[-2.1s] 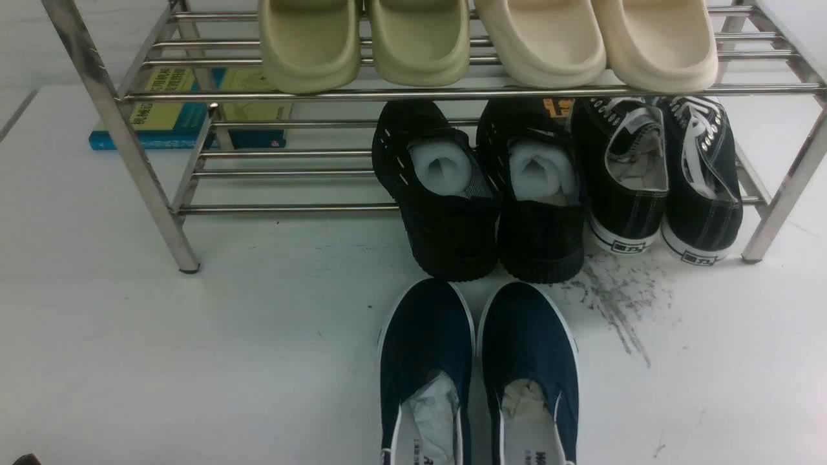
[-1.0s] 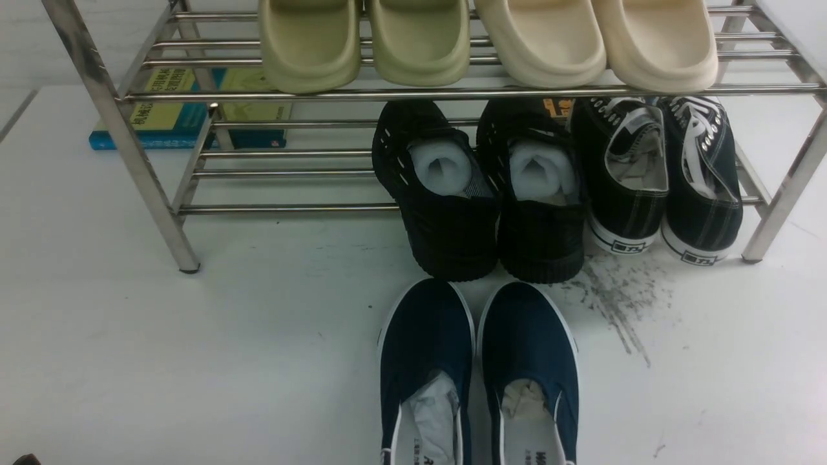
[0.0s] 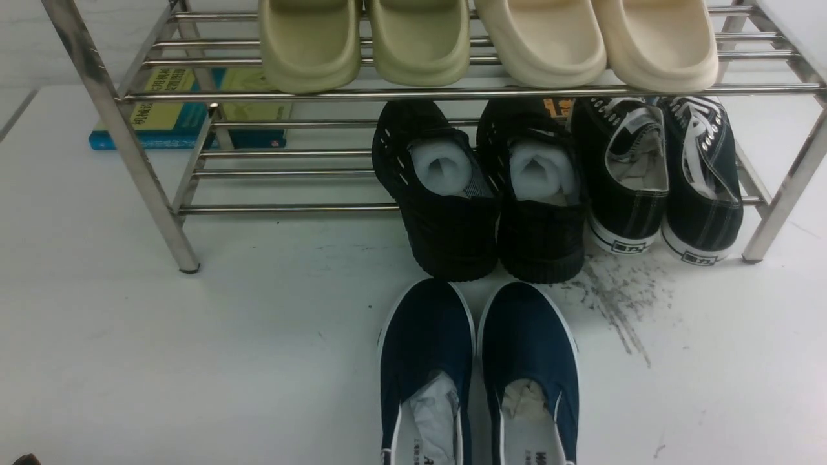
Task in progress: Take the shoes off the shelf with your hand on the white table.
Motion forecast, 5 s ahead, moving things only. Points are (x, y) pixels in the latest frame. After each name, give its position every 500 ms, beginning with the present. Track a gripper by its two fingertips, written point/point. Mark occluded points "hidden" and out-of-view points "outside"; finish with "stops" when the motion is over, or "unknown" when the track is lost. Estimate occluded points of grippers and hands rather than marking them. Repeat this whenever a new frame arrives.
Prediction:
black canvas sneaker with white laces: (620, 165) (620, 165) (620, 165) (620, 165) (620, 165) (620, 165) (620, 165) (620, 165) (623, 169) (643, 163) (653, 166)
black canvas sneaker with white laces: (699, 173) (699, 173) (699, 173) (699, 173) (699, 173) (699, 173) (699, 173) (699, 173) (702, 173) (711, 185) (713, 189)
robot's right gripper: outside outside outside (764, 302)/(771, 302) (721, 218)/(761, 211) (678, 211)/(730, 199) (605, 213)/(650, 196) (600, 213)/(639, 190) (620, 208)/(622, 206) (658, 200)/(661, 198) (666, 202)/(669, 200)

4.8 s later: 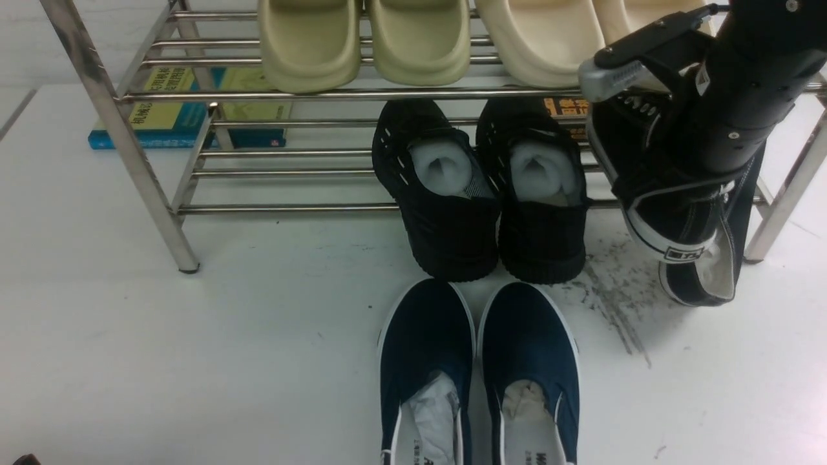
black canvas sneaker with white laces: (654, 165) (653, 167) (654, 190) (661, 192) (668, 195) (713, 247) (713, 318) (713, 389) (691, 407) (665, 412) (645, 409)
robot's right gripper: (668, 202)/(671, 200) (663, 203)/(666, 201) (660, 223)/(663, 222) (665, 210)/(668, 208) (666, 210)/(669, 208) (727, 273)/(731, 271) (695, 392)/(698, 389) (712, 434)/(715, 432) outside outside outside

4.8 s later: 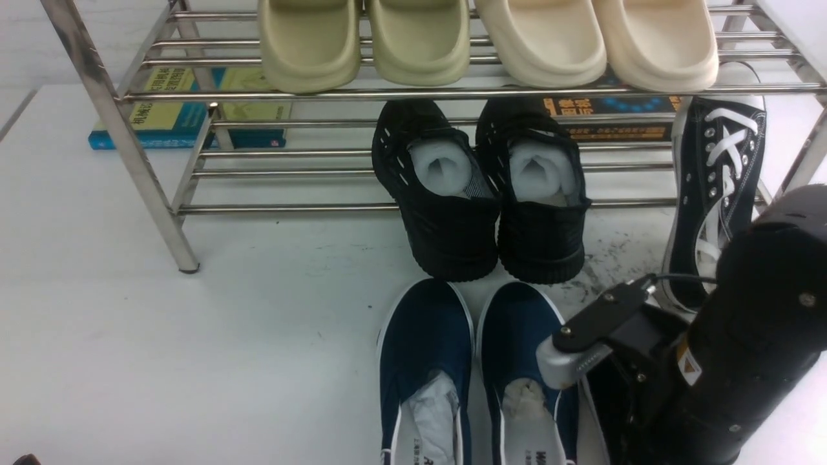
black canvas sneaker with white laces: (649, 413) (639, 402) (634, 391) stops
black canvas sneaker with white laces: (715, 191) (715, 191) (715, 191) (715, 191) (715, 191) (715, 191) (715, 191) (715, 191) (716, 192) (734, 211) (768, 237)
robot's right gripper: outside outside/(623, 455) outside/(650, 420) (644, 388)/(682, 346) (747, 275)/(800, 251) (766, 239)/(819, 232) (713, 248)/(759, 242) (681, 243)/(723, 239) (666, 257)/(702, 254) (719, 240)/(721, 240) (781, 274)/(783, 274)

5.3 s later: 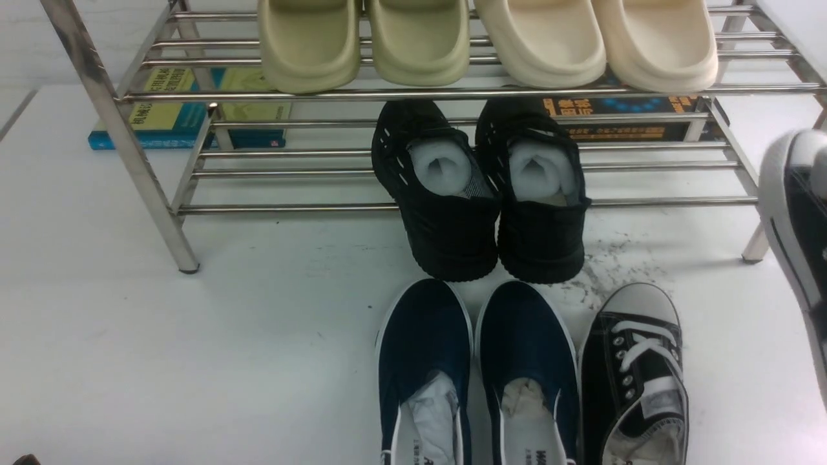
black canvas sneaker with white laces: (818, 267) (774, 385) (741, 383) (730, 379) stops
robot's right gripper: outside (807, 446)/(810, 446) (728, 447)/(731, 447) (697, 437)/(718, 437) (763, 385)/outside outside outside outside outside outside outside

